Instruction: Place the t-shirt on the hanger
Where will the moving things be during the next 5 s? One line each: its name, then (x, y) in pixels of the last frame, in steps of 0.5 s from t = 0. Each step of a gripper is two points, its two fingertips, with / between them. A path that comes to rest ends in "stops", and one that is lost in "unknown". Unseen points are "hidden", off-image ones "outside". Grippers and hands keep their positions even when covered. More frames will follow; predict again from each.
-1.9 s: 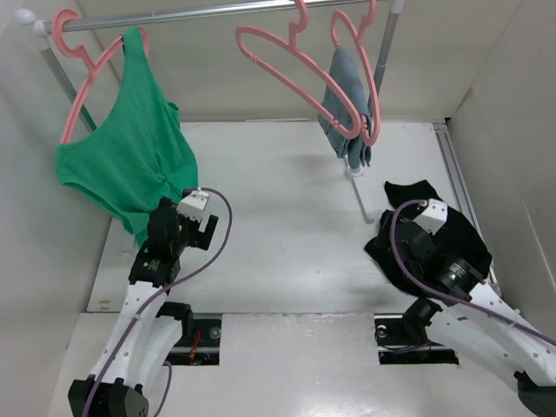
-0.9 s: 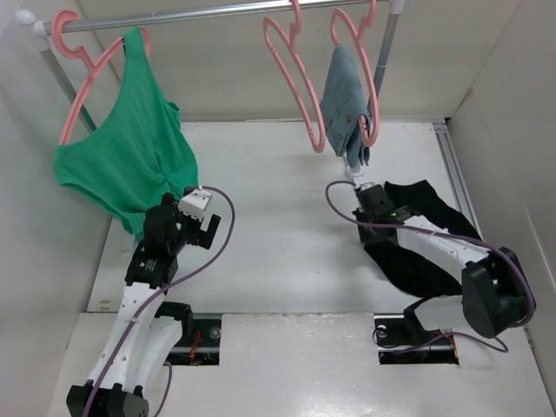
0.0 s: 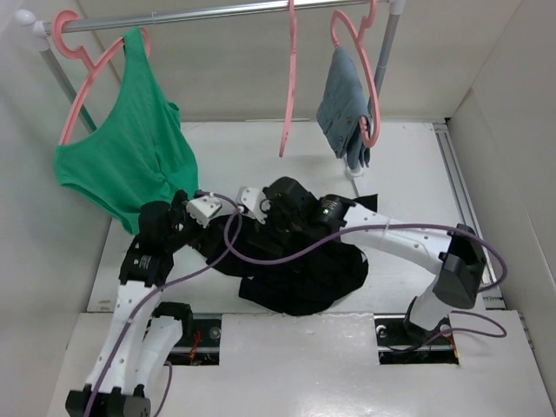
black t-shirt: (291, 259) (294, 258) (287, 236) (278, 236) (275, 212) (277, 217) (279, 221) (281, 221) (286, 219) (278, 234) (271, 239)
robot's left gripper: (196, 208)/(222, 232) (222, 223)/(231, 253) (217, 232)/(218, 234) (192, 194)/(194, 196) (184, 174)/(186, 176) (170, 158)/(172, 160) (193, 208)/(199, 235) (210, 211)/(218, 235) (218, 223)/(218, 225) (181, 245)/(181, 248) (189, 209)/(201, 238)
robot's right gripper: (261, 246)/(270, 216) (319, 269)/(324, 261) (316, 207)/(316, 207) (317, 198)/(317, 198) (320, 168)/(320, 168) (328, 188)/(330, 186) (332, 240)/(348, 220) (343, 236)/(355, 228) (358, 230)/(358, 230) (385, 226)/(385, 226) (360, 235)/(376, 229)

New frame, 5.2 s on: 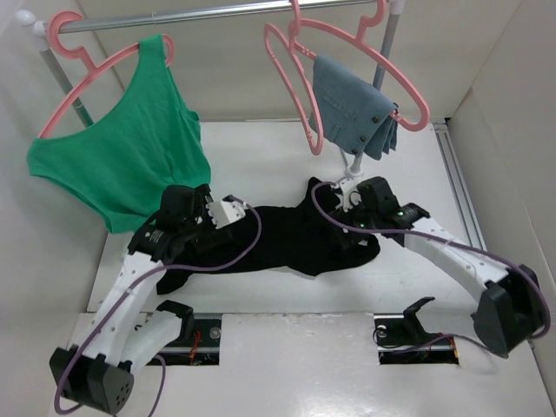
black t-shirt: (269, 239) (268, 241) (259, 245) stops
robot's left gripper: (198, 201)/(212, 232) (207, 207)/(223, 239) (209, 202)/(229, 232) (232, 211)/(244, 242) (268, 210)/(274, 242) (278, 235)/(283, 259) (274, 239)/(275, 241) (272, 239)/(273, 241) stops
robot's right gripper: (332, 241)/(347, 230) (316, 228)/(316, 228) (280, 245)/(280, 240) (300, 256)/(305, 235) (302, 252)/(308, 239) (302, 251)/(313, 235) (303, 239)/(317, 229) (290, 255)/(298, 254) (283, 258)/(293, 258) (280, 254)/(289, 252) (280, 245)/(280, 245)

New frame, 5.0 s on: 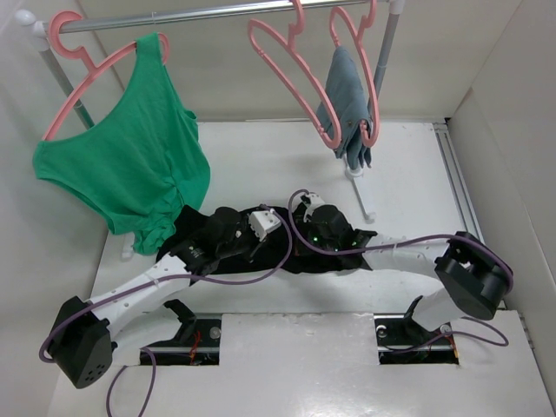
pink plastic hanger: (295, 73) (295, 75) (295, 75) (295, 75) (294, 74) (294, 75) (292, 70) (287, 61) (278, 51) (277, 64) (298, 164)
robot's left gripper: (268, 239)/(269, 240) (252, 210)/(256, 214) (245, 197)/(263, 234) (268, 207)/(275, 238) (271, 217)/(272, 219) (264, 217)/(264, 220) (258, 220)/(259, 222) stops
robot's right gripper: (280, 245)/(280, 245) (287, 218)/(287, 218) (283, 218)/(283, 218) (279, 226)/(279, 226) (289, 241)/(295, 213) (303, 199)/(311, 161) (297, 71)/(328, 47) (291, 77)/(292, 77) (294, 77)/(294, 76) (289, 78)/(289, 77) (326, 176)/(326, 175)

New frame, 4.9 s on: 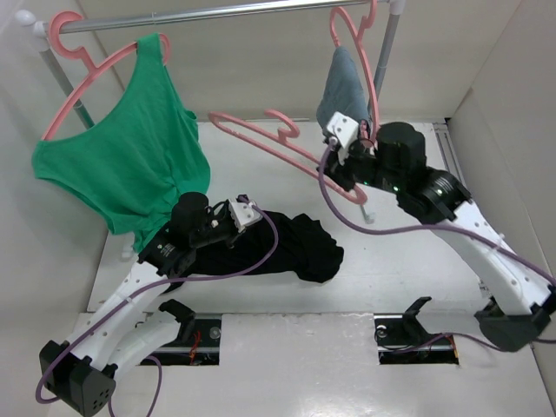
black t-shirt: (252, 246) (252, 245) (251, 244) (250, 244) (243, 241) (241, 239) (240, 238) (240, 238) (239, 233) (244, 224) (241, 227)
pink plastic hanger: (288, 152) (325, 201) (358, 246) (354, 255) (339, 237) (337, 233) (339, 230) (341, 228) (330, 217) (335, 207) (318, 205)
robot's left gripper: (255, 219)/(256, 221) (254, 210)/(255, 211) (256, 206)/(257, 208) (261, 207)/(262, 209) (268, 185)/(269, 188) (267, 183)/(267, 185) (268, 182)/(268, 184) (264, 178)/(265, 181) (276, 175)/(276, 177) (270, 166)/(271, 168) (294, 174)/(294, 176)
robot's right gripper: (317, 166)/(317, 165) (378, 240)/(378, 239) (385, 258)/(386, 257) (377, 265)/(377, 265) (362, 257)/(362, 256) (358, 263)/(359, 262) (354, 252)/(354, 251) (367, 244)/(367, 244) (354, 232)/(355, 231) (367, 224)/(368, 223) (340, 216)/(340, 215)

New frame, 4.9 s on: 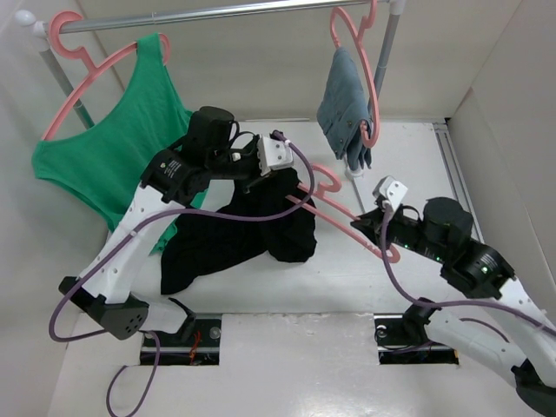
pink plastic hanger: (321, 206) (311, 202) (310, 204) (308, 211) (306, 216) (301, 208) (297, 196) (288, 182) stops
robot's left gripper: (282, 171)/(283, 174) (291, 190)/(291, 196) (288, 177)/(289, 197) (284, 187)/(283, 202) (282, 202)/(281, 209) (276, 194)/(274, 208) (277, 184)/(278, 196) (267, 176)/(273, 185) (270, 175)/(276, 184) stops
robot's right gripper: (351, 219)/(351, 219) (338, 215)/(339, 214) (333, 217)/(333, 216) (330, 224)/(330, 224) (333, 226)/(333, 226) (328, 218)/(328, 217) (320, 209)/(334, 186) (330, 181)/(358, 164) (291, 215)/(307, 208) (287, 221)/(302, 220) (292, 225)/(309, 224)

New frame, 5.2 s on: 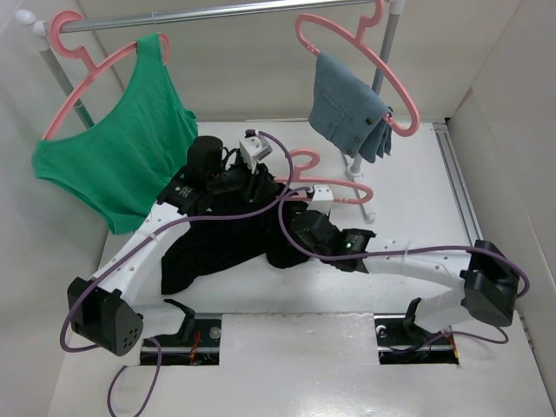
black t-shirt: (240, 231) (238, 234) (249, 240) (254, 243) (250, 242) (250, 246) (252, 244) (252, 243) (252, 242) stops
pink plastic hanger: (291, 184) (283, 194) (283, 213) (284, 221) (276, 221) (276, 225) (280, 217) (278, 215) (277, 215) (277, 215) (279, 211)
robot's left gripper: (273, 177)/(279, 185) (265, 179)/(271, 187) (265, 204)/(267, 214) (263, 210)/(265, 221) (263, 212)/(263, 223) (268, 213)/(268, 224) (268, 201)/(268, 211) (266, 197)/(266, 198) (260, 204)/(260, 206) (245, 191)/(251, 204) (241, 196)/(248, 208)
robot's right gripper: (288, 228)/(305, 227) (311, 234)/(311, 234) (360, 246)/(360, 246) (370, 240)/(370, 240) (330, 224)/(330, 224) (314, 223)/(328, 197) (300, 241)/(308, 216) (296, 220)/(298, 216) (290, 221)/(301, 201) (284, 210)/(296, 195) (284, 213)/(288, 208)

